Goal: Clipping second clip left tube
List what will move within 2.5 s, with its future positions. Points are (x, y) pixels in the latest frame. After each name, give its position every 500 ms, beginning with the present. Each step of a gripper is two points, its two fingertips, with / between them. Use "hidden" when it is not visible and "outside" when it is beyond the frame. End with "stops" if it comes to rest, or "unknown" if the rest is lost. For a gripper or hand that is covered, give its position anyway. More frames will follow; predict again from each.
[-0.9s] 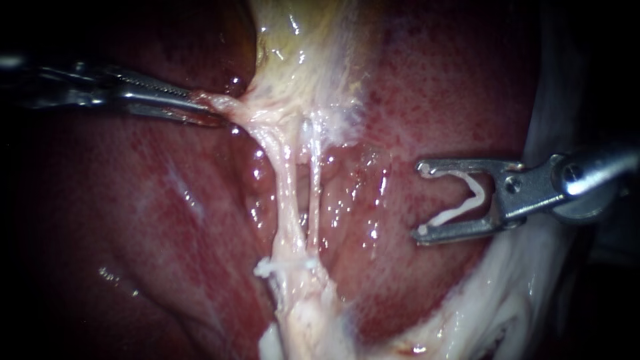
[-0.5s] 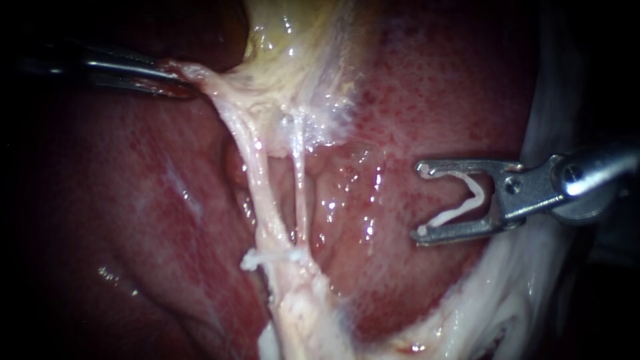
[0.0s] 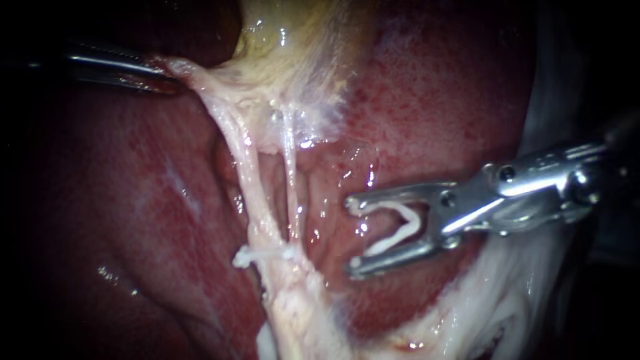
white surgical clip: (391, 229) (316, 249) (306, 233) (267, 243) (256, 262) (251, 256)
right gripper: (349, 203)/(349, 270) (283, 226)/(278, 284) (278, 211)/(270, 261) (232, 227)/(226, 274) (217, 246)/(212, 295) (209, 258)/(206, 272)

